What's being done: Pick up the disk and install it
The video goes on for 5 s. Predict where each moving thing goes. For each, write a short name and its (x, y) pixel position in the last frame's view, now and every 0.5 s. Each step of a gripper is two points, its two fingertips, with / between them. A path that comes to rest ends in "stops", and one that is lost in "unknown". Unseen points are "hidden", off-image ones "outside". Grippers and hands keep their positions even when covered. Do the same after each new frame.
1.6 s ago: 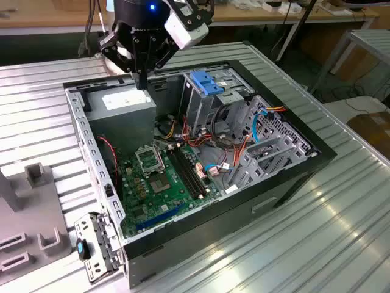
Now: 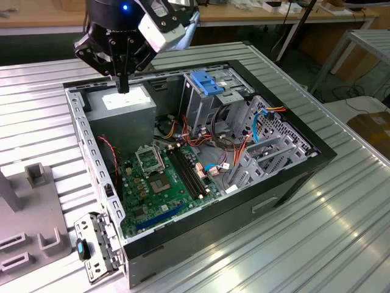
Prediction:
gripper: (126, 91)/(126, 91) (120, 92)/(120, 93) (117, 93)/(116, 93) (112, 94)/(112, 94) (105, 95)/(105, 96) (97, 97)/(96, 97) (90, 98)/(90, 98) (77, 101)/(77, 101) (54, 105)/(54, 105) (23, 110)/(23, 110) outside

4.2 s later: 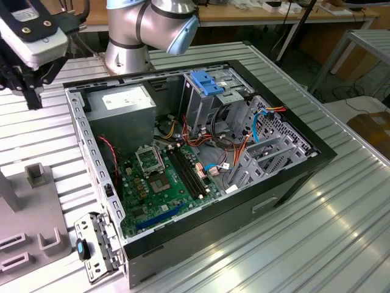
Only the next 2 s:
gripper: (44, 107)/(44, 107) (12, 111)/(11, 111) outside outside outside

